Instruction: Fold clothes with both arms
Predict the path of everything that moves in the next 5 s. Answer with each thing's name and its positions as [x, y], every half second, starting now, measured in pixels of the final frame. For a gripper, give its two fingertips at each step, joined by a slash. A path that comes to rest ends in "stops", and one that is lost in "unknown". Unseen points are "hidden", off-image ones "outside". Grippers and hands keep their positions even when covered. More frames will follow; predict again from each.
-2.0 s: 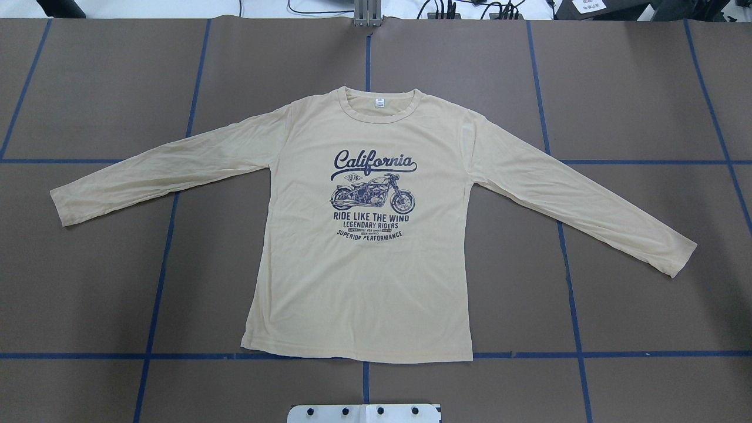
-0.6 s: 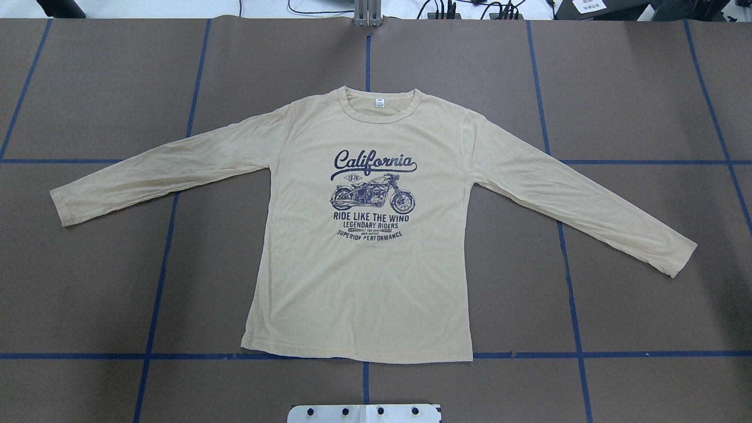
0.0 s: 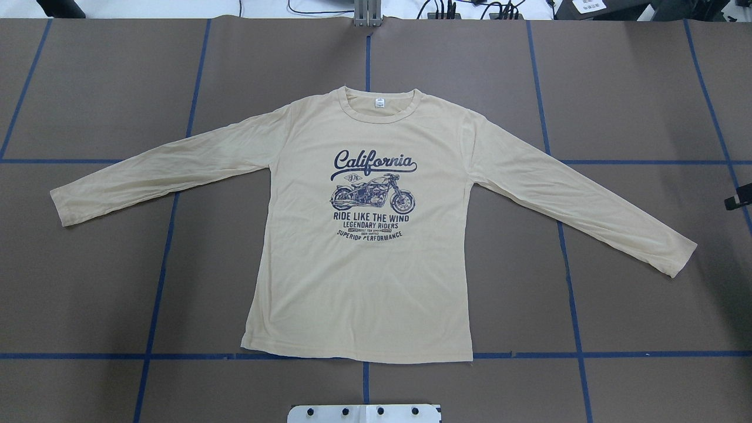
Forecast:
cream long-sleeve shirt: [370, 216] [370, 216] [370, 216] [370, 216] [370, 216] [370, 216] [368, 216] [363, 216] [357, 216] [351, 217] [345, 219]
robot's right gripper: [726, 206]/outside [683, 221]/[716, 229] [689, 233]/[721, 242] [687, 237]/[719, 247] [679, 239]/[709, 250] [685, 245]/[696, 249] [687, 244]/[687, 244] [652, 209]/[652, 209] [562, 122]/[562, 122] [423, 88]/[423, 88] [310, 109]/[311, 109]

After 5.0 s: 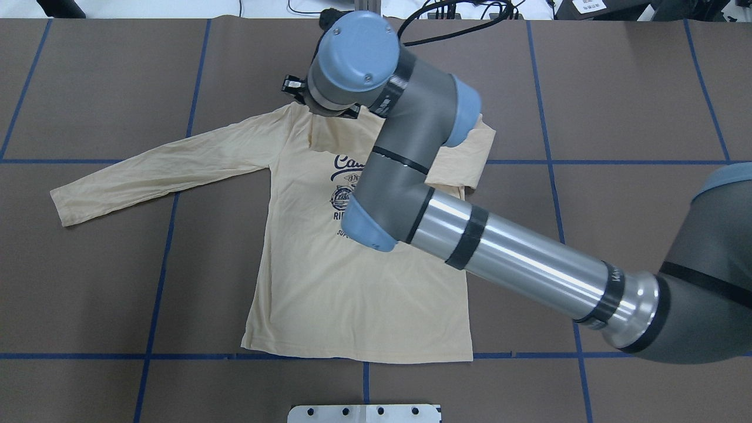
robot's left gripper: outside outside outside outside outside outside [5, 172]/[38, 181] [31, 176]/[61, 186] [36, 183]/[59, 190] [42, 187]/[57, 191] [50, 188]/[62, 191]
robot's right gripper: [314, 108]/[315, 108] [268, 122]/[268, 123] [252, 125]/[253, 125] [243, 114]/[245, 114] [222, 100]/[256, 113] [232, 97]/[276, 120] [281, 116]/[322, 139] [319, 129]/[359, 151] [331, 133]/[370, 154] [339, 137]/[377, 158] [339, 137]/[378, 159]

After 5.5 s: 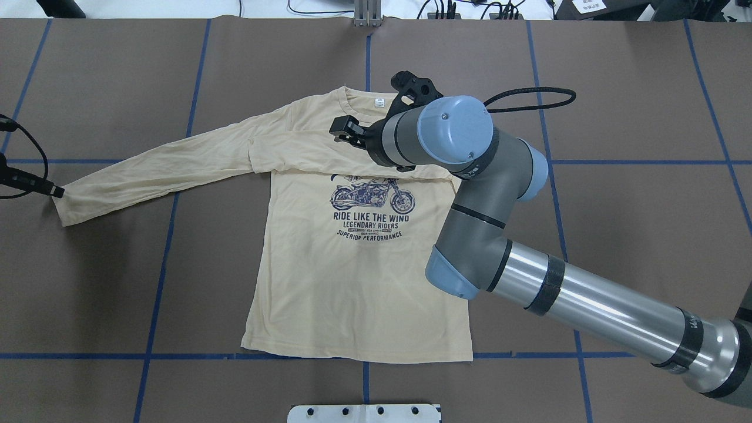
cream long-sleeve shirt: [342, 220] [344, 220] [346, 220] [354, 221] [360, 223] [364, 225] stops
robot's left gripper: [52, 191]/[63, 194] [57, 194]/[57, 194] [87, 165]/[88, 165] [200, 133]/[201, 132] [344, 119]/[344, 118] [436, 83]/[436, 83] [448, 94]/[449, 94] [476, 109]/[477, 108] [475, 110]/[488, 94] [429, 137]/[452, 117] [325, 167]/[351, 158]
robot's right gripper: [339, 138]/[378, 159] [348, 141]/[387, 162] [413, 152]/[452, 169] [504, 159]/[543, 167] [574, 164]/[614, 168] [596, 171]/[636, 173] [609, 182]/[648, 183] [616, 191]/[654, 192] [616, 191]/[654, 193] [580, 194]/[615, 208] [511, 240]/[546, 266]

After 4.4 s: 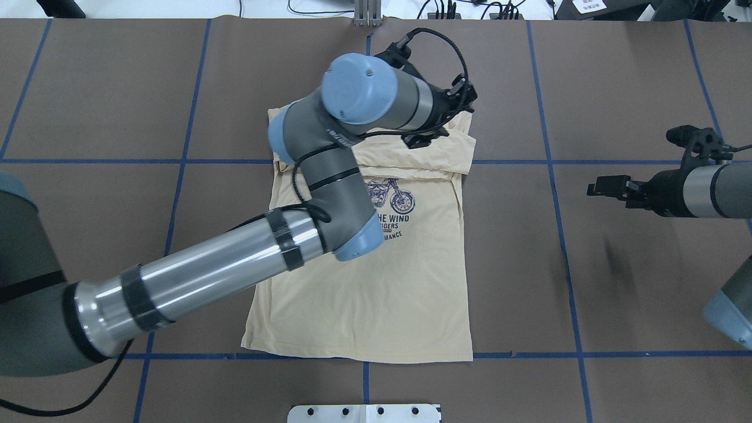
robot's left gripper: [447, 129]/[469, 108] [341, 164]/[367, 153] [248, 174]/[272, 174] [224, 177]/[250, 177] [222, 178]/[248, 178] [221, 178]/[247, 179] stops
robot's right gripper: [590, 191]/[626, 202] [526, 228]/[561, 252] [463, 301]/[498, 333] [457, 344]/[484, 374] [459, 347]/[484, 375] [456, 340]/[479, 367] [452, 338]/[475, 365] [455, 338]/[478, 365] [458, 343]/[474, 361] [467, 350]/[467, 351] [485, 352]/[486, 352]

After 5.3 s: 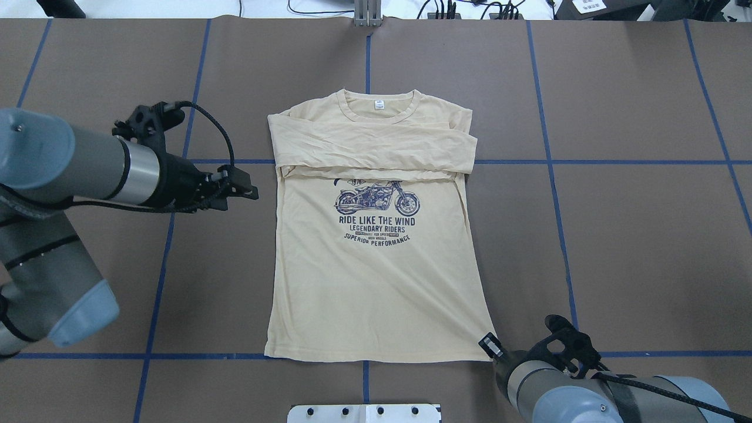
cream long-sleeve shirt: [376, 231] [376, 231] [376, 231] [376, 231] [376, 231] [376, 231] [376, 231] [375, 239] [374, 250] [372, 271] [371, 250]
robot's left gripper: [230, 205]/[258, 195] [249, 288]/[280, 279] [251, 341]/[283, 332] [254, 349]/[281, 341] [257, 349]/[283, 342] [262, 349]/[280, 344] [273, 350]/[273, 350] [273, 358]/[274, 358] [259, 370]/[260, 370] [248, 394]/[249, 393] [266, 353]/[266, 353]
robot's right gripper: [496, 354]/[497, 355] [496, 357]/[496, 358] [494, 358]/[495, 358] [494, 358]/[495, 359] [495, 358]/[495, 358] [495, 358]/[495, 358] [495, 358]/[495, 359] [492, 360]/[493, 360] [489, 372]/[490, 373] [495, 386]/[496, 387] [490, 343]/[490, 343]

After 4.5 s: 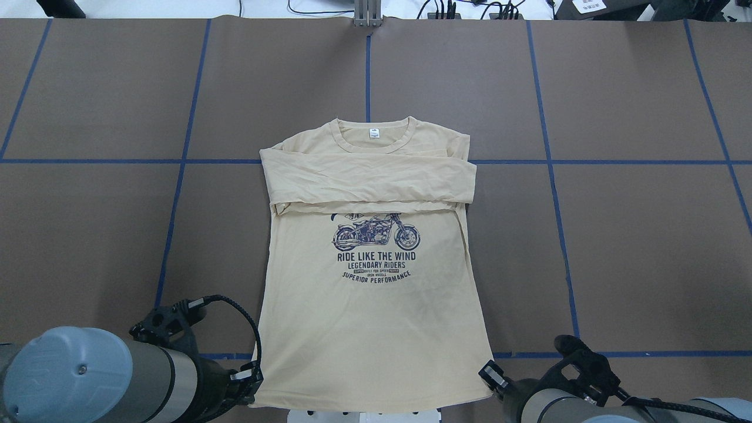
cream long-sleeve shirt: [371, 273] [371, 247] [371, 222] [370, 210] [370, 199] [369, 188] stops
robot's left gripper: [250, 394]/[251, 393] [267, 345]/[267, 344] [274, 250]/[274, 250] [254, 193]/[254, 193] [251, 165]/[252, 165] [265, 136]/[265, 136] [263, 123]/[264, 123] [261, 124]/[262, 124] [256, 125]/[267, 119] [236, 114]/[272, 97] [238, 115]/[275, 94]
robot's right gripper: [495, 385]/[496, 386] [487, 334]/[488, 335] [475, 239]/[475, 240] [488, 172]/[488, 172] [468, 142]/[469, 142] [467, 136]/[468, 137] [469, 129]/[470, 129] [467, 128]/[468, 129] [446, 109]/[469, 133] [463, 106]/[493, 139] [471, 166]/[502, 199]

